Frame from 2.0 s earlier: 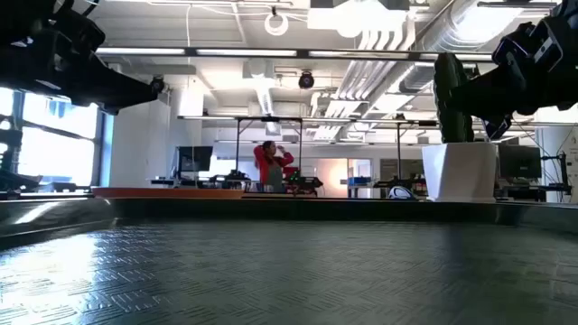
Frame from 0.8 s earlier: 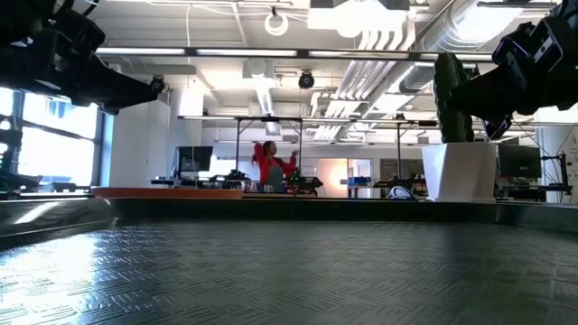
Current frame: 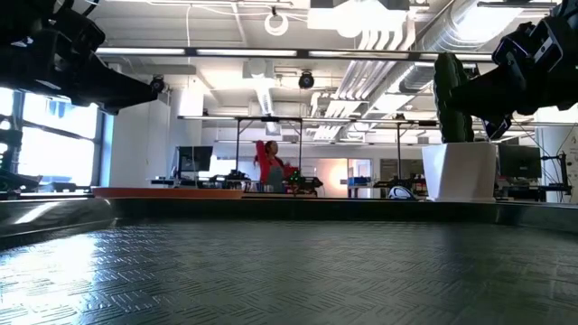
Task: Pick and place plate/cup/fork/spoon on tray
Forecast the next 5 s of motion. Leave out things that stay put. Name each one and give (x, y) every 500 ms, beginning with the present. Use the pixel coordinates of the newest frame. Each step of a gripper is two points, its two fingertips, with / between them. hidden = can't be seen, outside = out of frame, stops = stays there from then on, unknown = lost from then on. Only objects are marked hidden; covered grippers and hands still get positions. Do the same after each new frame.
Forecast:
robot's left gripper: (158, 94)/(153, 89) (158, 94)/(153, 89) (158, 88)/(153, 83) (160, 51)/(155, 41) (149, 9)/outside outside outside (187, 83)/(189, 78) (188, 139)/(187, 136) (180, 176)/(180, 176) (175, 193)/(176, 197)

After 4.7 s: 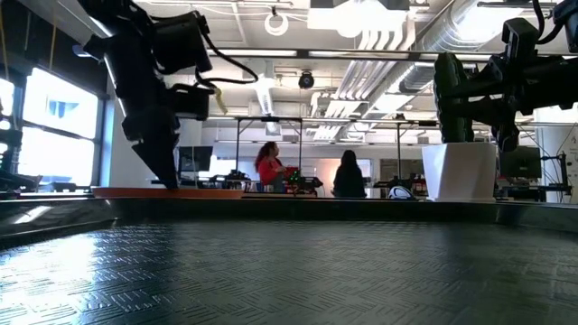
orange plate: (168, 193) (168, 193) (186, 181) (215, 160) (245, 139) (283, 86) (317, 32) (365, 40) (378, 107) (381, 190) (380, 193)
robot's left gripper: (177, 186)/(177, 188) (172, 200)/(173, 204) (175, 203)/(175, 203) (196, 174)/(196, 174) (231, 124)/(231, 124) (243, 80)/(243, 80) (204, 40)/(203, 41) (219, 44)/(217, 44) (193, 131)/(190, 132) (154, 197)/(151, 198) (151, 201)/(145, 203)

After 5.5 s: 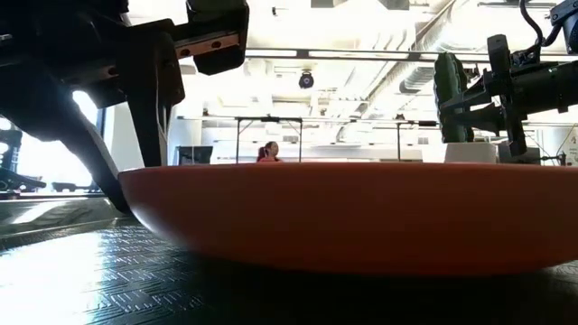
robot's left gripper: (158, 197)/(130, 209) (156, 169)/(126, 179) (160, 117)/(135, 122) (199, 89)/(191, 92) (196, 61)/(195, 64) (161, 41)/(164, 43) (141, 48)/(144, 48) (143, 53)/(146, 53) stops
robot's right gripper: (440, 110)/(443, 118) (440, 110)/(443, 118) (440, 109)/(442, 118) (437, 78)/(437, 89) (445, 6)/(445, 16) (423, 9)/(427, 18) (420, 61)/(428, 68) (420, 122)/(431, 125) (426, 160)/(437, 162) (426, 190)/(440, 190) (428, 213)/(447, 211)

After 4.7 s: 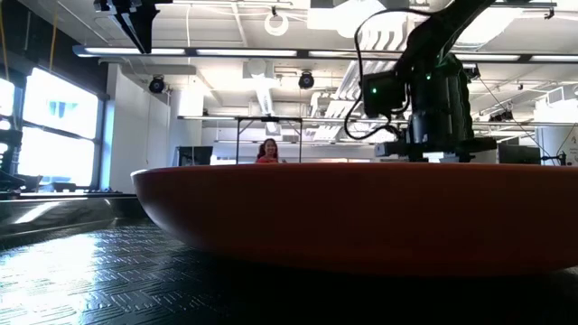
spoon with wooden handle: hidden hidden hidden hidden hidden (434, 148) (469, 126) (510, 95) (533, 133) hidden hidden
robot's right gripper: (426, 201)/(444, 200) (429, 214)/(444, 213) (439, 222)/(444, 222) (437, 213)/(439, 213) (427, 195)/(428, 195) (420, 159)/(422, 160) (443, 133)/(445, 134) (521, 84)/(524, 86) (575, 123)/(576, 124) outside outside

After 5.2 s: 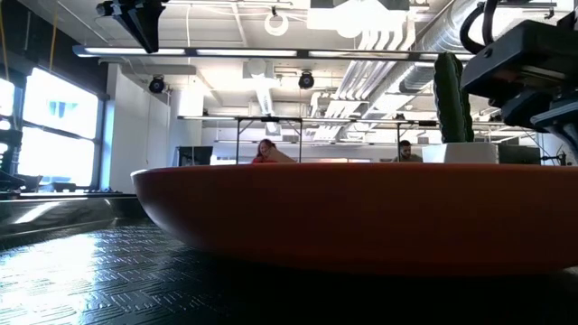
robot's left gripper: (152, 53)/(156, 53) (152, 53)/(156, 53) (153, 53)/(156, 53) (153, 53)/(156, 53) (153, 53)/(156, 53) (153, 53)/(156, 53) (153, 53)/(156, 53) (153, 53)/(156, 53) (152, 50)/(153, 48) (132, 39)/(132, 34) outside
robot's right gripper: outside outside outside outside outside outside outside outside (493, 115)/(513, 122) (458, 81)/(470, 88) (454, 76)/(463, 82)

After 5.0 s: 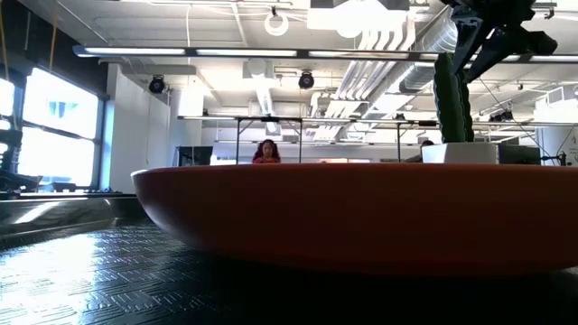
robot's right gripper: (454, 76)/(463, 82) (452, 84)/(460, 88) (448, 88)/(455, 92) (444, 88)/(450, 92) stops

